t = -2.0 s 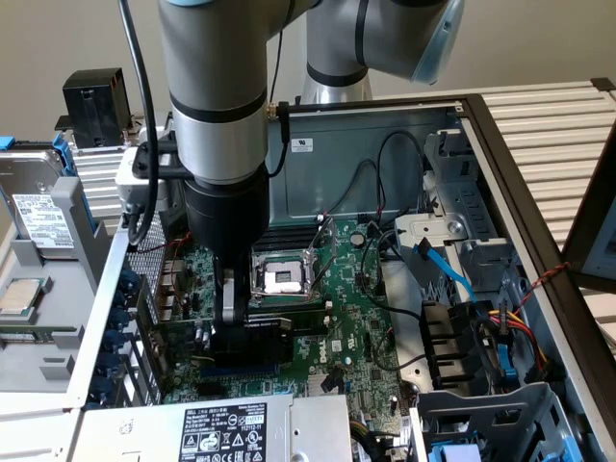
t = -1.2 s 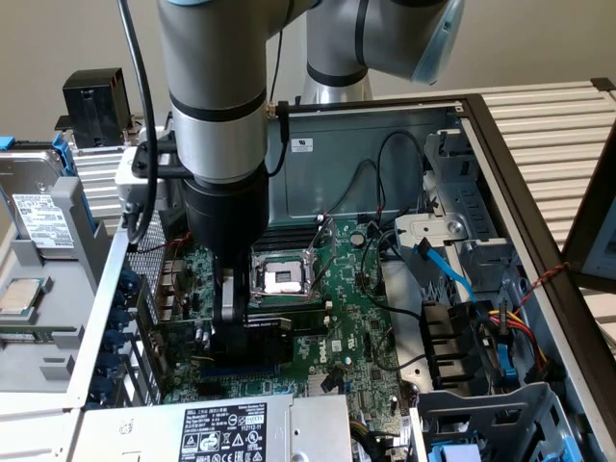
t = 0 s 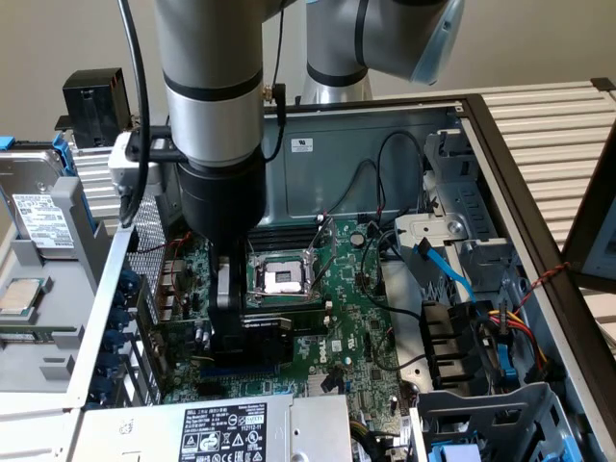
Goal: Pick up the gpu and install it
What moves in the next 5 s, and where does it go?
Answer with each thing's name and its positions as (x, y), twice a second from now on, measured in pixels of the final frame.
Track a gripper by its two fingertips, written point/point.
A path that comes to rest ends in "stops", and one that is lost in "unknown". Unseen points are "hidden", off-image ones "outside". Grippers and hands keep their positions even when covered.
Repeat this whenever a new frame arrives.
gripper: (229, 349)/(231, 321) (228, 341)/(230, 313) (227, 335)/(229, 308) (227, 331)/(228, 307) (226, 328)/(228, 307) (226, 324)/(228, 306) (225, 321)/(227, 306) (223, 320)/(225, 308) (221, 320)/(222, 309) (219, 319)/(220, 311) (217, 318)/(218, 313)

